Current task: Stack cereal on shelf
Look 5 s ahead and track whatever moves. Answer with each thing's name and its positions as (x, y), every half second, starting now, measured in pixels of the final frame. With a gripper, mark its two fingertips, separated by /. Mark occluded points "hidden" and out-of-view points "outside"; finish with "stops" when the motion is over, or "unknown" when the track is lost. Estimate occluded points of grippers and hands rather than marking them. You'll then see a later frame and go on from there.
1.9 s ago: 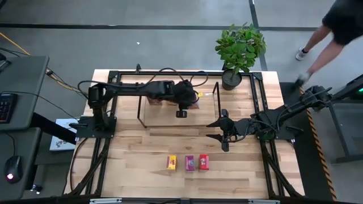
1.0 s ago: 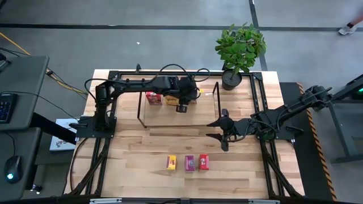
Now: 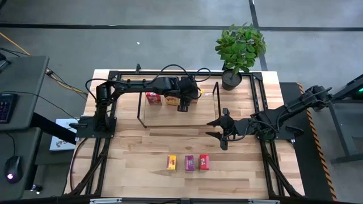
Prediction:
robot's left gripper: (191, 92)/(190, 100) (191, 90)/(190, 99) (193, 84)/(192, 93) (186, 76)/(187, 86) (172, 105)/(173, 115) (155, 111)/(156, 122) (156, 114)/(157, 124) (156, 112)/(157, 122) (155, 109)/(157, 118) stops
robot's right gripper: (205, 133)/(206, 125) (205, 133)/(206, 125) (205, 133)/(206, 125) (205, 132)/(206, 124) (205, 132)/(206, 124) (203, 130)/(204, 122) (204, 141)/(209, 136) (195, 160)/(199, 153) (196, 158)/(200, 152) (196, 155)/(200, 148) (202, 154)/(211, 146)

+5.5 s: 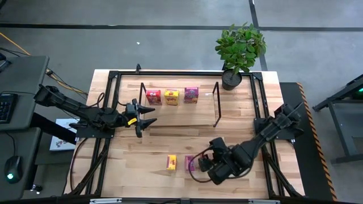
red cereal box: (204, 162) (204, 162) (204, 162) (204, 162) (203, 162) (202, 162) (202, 161) (205, 160) hidden hidden (181, 118)
robot's right gripper: (202, 158)/(213, 154) (199, 160)/(210, 157) (198, 161)/(209, 158) (199, 163)/(210, 159) (199, 163)/(210, 159) (200, 163)/(211, 159) (203, 162)/(210, 159) (204, 156)/(209, 152) (200, 126)/(202, 120) (201, 113)/(203, 107) (178, 119)/(178, 113)

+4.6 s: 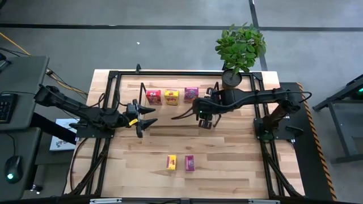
red cereal box: hidden (180, 118) (178, 119) (176, 119) (175, 119) (176, 118) (164, 108) (159, 116) (161, 127) (162, 120) (159, 118)
robot's left gripper: (156, 110)/(157, 119) (155, 108)/(157, 116) (162, 114)/(163, 126) (172, 111)/(174, 124) (174, 113)/(175, 123) (173, 114)/(173, 119) (159, 107)/(160, 112) (164, 117)/(166, 123) (159, 129)/(163, 133) (159, 121)/(163, 124) (157, 120)/(161, 123)
robot's right gripper: (200, 113)/(202, 107) (177, 120)/(177, 113) (178, 120)/(178, 113) (177, 122)/(177, 115) (175, 122)/(175, 116) (175, 122)/(175, 111) (185, 119)/(185, 107) stops

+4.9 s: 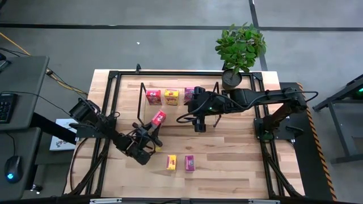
robot's left gripper: (156, 120)/(160, 123) (158, 120)/(162, 123) (157, 119)/(163, 124) (155, 116)/(163, 121) (155, 113)/(163, 119) (153, 110)/(161, 116) (152, 109)/(161, 114) (151, 107)/(160, 112) (148, 102)/(157, 108) (162, 111)/(163, 124) (149, 143)/(148, 145)
robot's right gripper: (184, 118)/(184, 106) (184, 118)/(184, 106) (184, 118)/(184, 106) (184, 118)/(184, 106) (184, 119)/(184, 106) (184, 119)/(184, 106) (184, 119)/(184, 106) (184, 119)/(184, 106) (184, 119)/(184, 106) (183, 118)/(183, 106) (181, 127)/(180, 116)

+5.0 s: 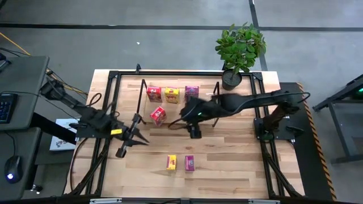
red cereal box: (158, 116) (158, 115) (158, 115) (158, 115) (156, 112) (155, 109) (155, 109) (155, 109) (156, 106) stops
robot's left gripper: (149, 143)/(148, 145) (145, 140)/(145, 140) (144, 130)/(144, 130) stops
robot's right gripper: (181, 127)/(180, 116) (171, 128)/(171, 127) (161, 128)/(161, 128) (160, 123)/(160, 123) (156, 117)/(156, 117) (152, 112)/(152, 112) (154, 119)/(154, 119) (154, 121)/(154, 121) (155, 114)/(155, 114) (152, 116)/(152, 116) (167, 122)/(167, 122)

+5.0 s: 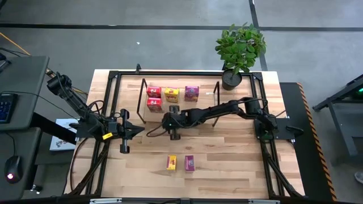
yellow cereal box: (172, 95) (175, 85) (178, 80) stops
robot's right gripper: (167, 122)/(167, 122) (166, 114)/(166, 114) (165, 114)/(165, 114) (164, 106)/(164, 106) (161, 104)/(161, 104) (165, 104)/(165, 104) (171, 80)/(172, 78) (174, 82)/(179, 73) (172, 83)/(176, 75) (173, 84)/(177, 77) (175, 85)/(179, 79)

